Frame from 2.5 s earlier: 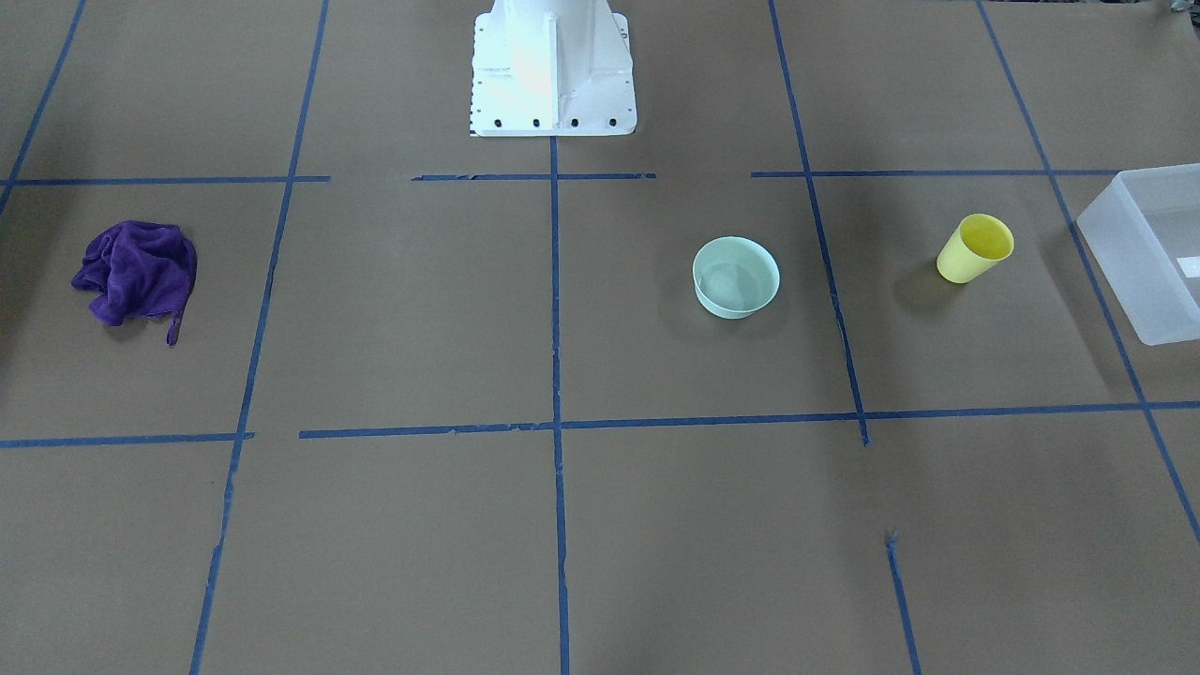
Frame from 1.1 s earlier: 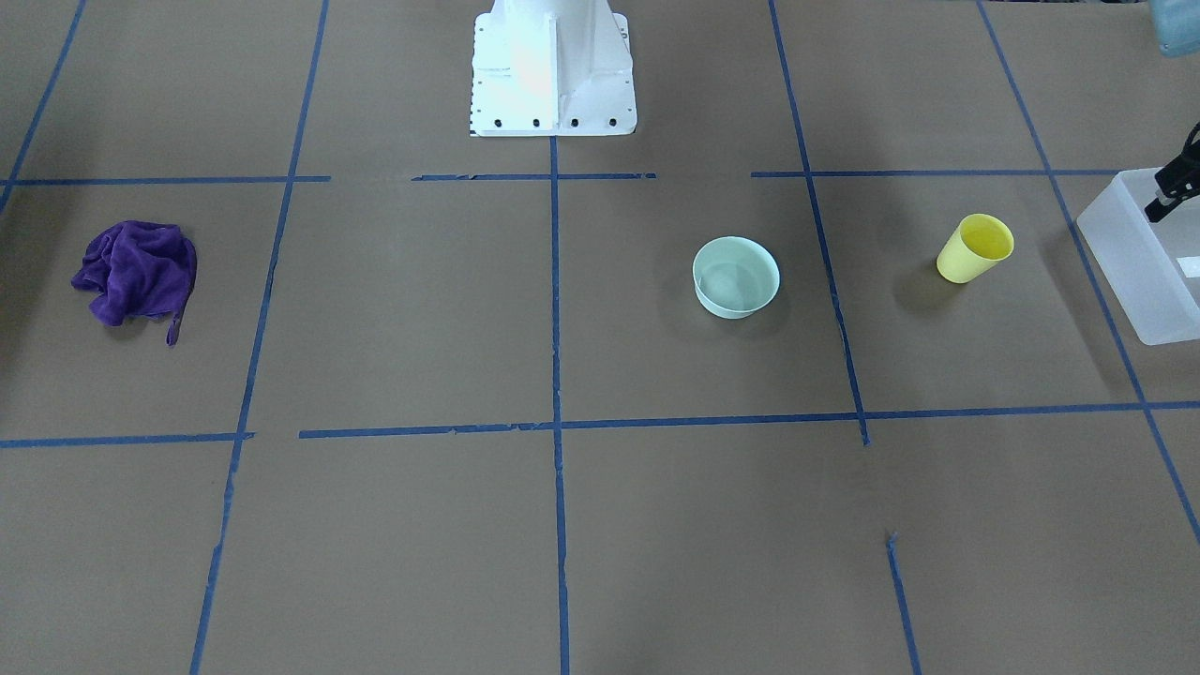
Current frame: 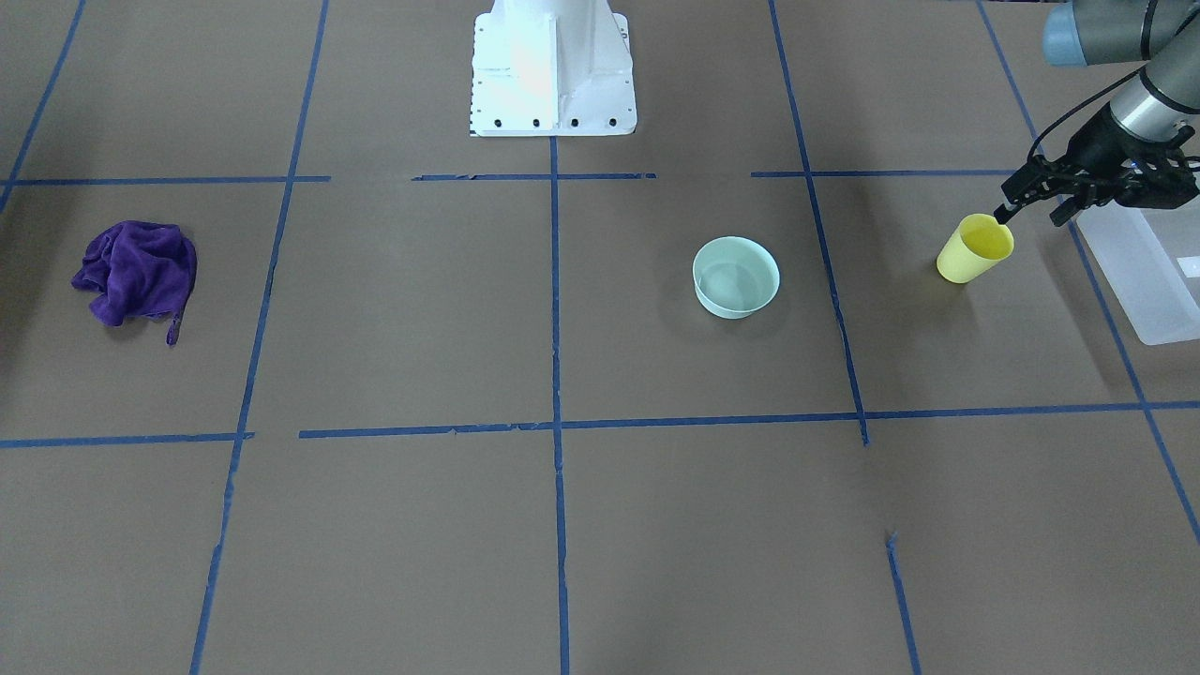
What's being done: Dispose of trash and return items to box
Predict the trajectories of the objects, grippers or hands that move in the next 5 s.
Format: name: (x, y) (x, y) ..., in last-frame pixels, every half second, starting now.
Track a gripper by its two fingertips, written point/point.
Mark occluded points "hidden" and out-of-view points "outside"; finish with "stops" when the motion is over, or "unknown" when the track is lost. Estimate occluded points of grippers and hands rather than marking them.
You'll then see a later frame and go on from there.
yellow cup: (973, 248) (973, 248) (973, 248) (973, 248) (973, 248) (969, 242) (958, 227) (1027, 230) (1123, 245) (1194, 257) hidden
robot's left gripper: (1051, 222)/(999, 220) (1036, 229)/(985, 229) (1032, 239)/(980, 239) (1025, 244)/(975, 244) (1007, 249)/(973, 249) (985, 246)/(983, 246) (982, 226)/(980, 226) (1049, 235)/(1046, 234) (1162, 244)/(1159, 244) outside outside
robot's right gripper: outside outside outside outside outside outside outside outside (41, 262)/outside (113, 247)/(50, 256) (158, 253)/(96, 262)

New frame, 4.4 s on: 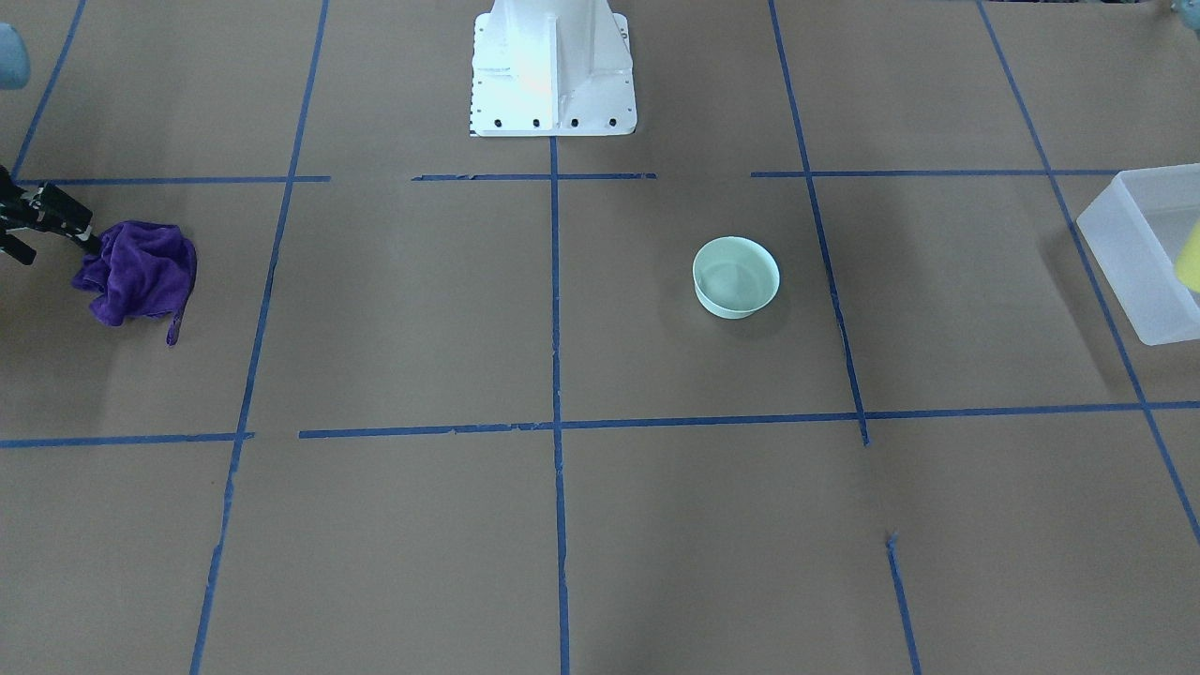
robot's left gripper: outside outside outside outside outside outside outside outside outside/(1189, 250) outside/(1191, 238) outside/(1136, 243)
robot's right gripper: (93, 247)/(31, 256) (148, 251)/(86, 259) (166, 257)/(107, 266) (144, 261)/(133, 262) (97, 247)/(88, 249) outside outside outside outside outside outside

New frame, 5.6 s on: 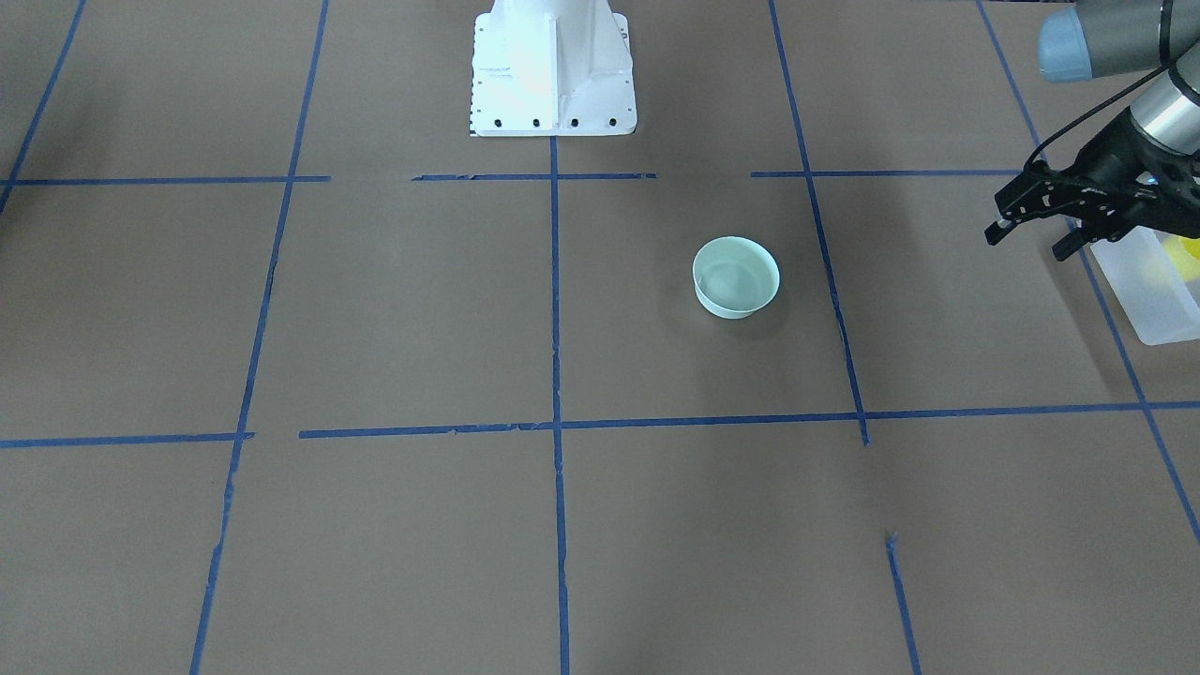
pale green bowl: (735, 277) (735, 277) (735, 277) (735, 277) (735, 277) (734, 276) (751, 271) (835, 270) (992, 279) (1106, 285) hidden
robot's left gripper: (1057, 257)/(994, 242) (960, 234)/(901, 220) (857, 233)/(800, 226) (800, 258)/(744, 257) (793, 267)/(739, 268) (780, 276)/(751, 277) (770, 268)/(769, 268) (864, 272)/(862, 272) (1020, 280)/(1018, 279) outside outside

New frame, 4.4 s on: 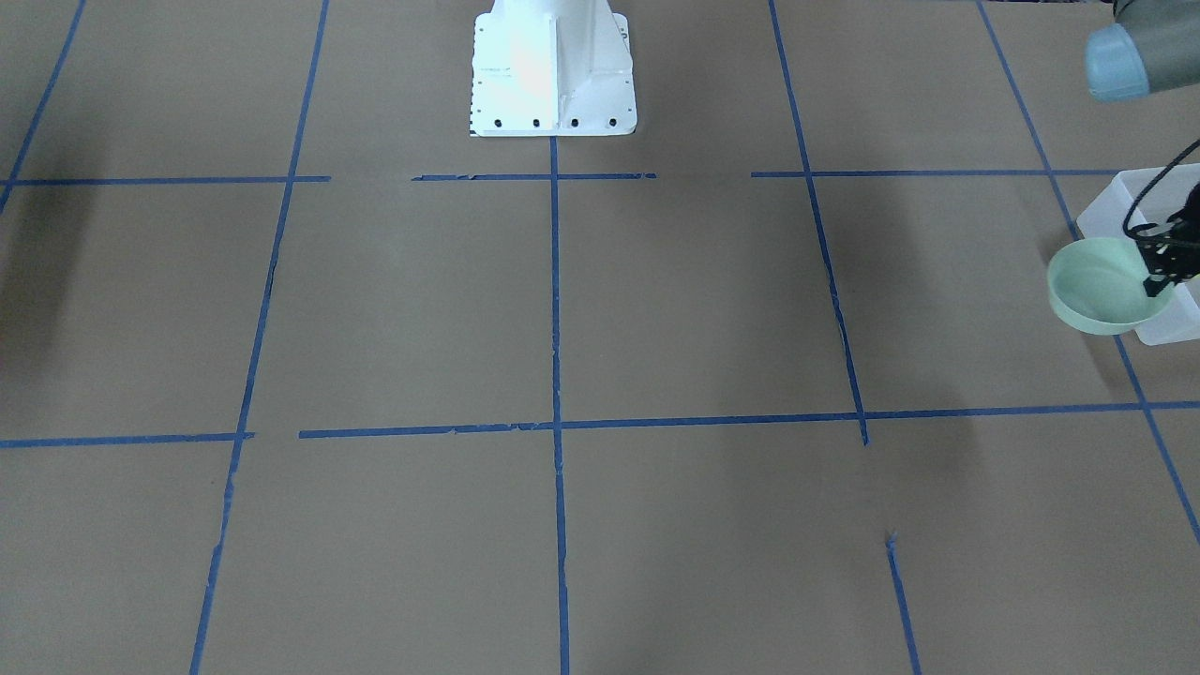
robot's left gripper: (1153, 292)/(1150, 292) outside outside outside outside outside outside outside stops

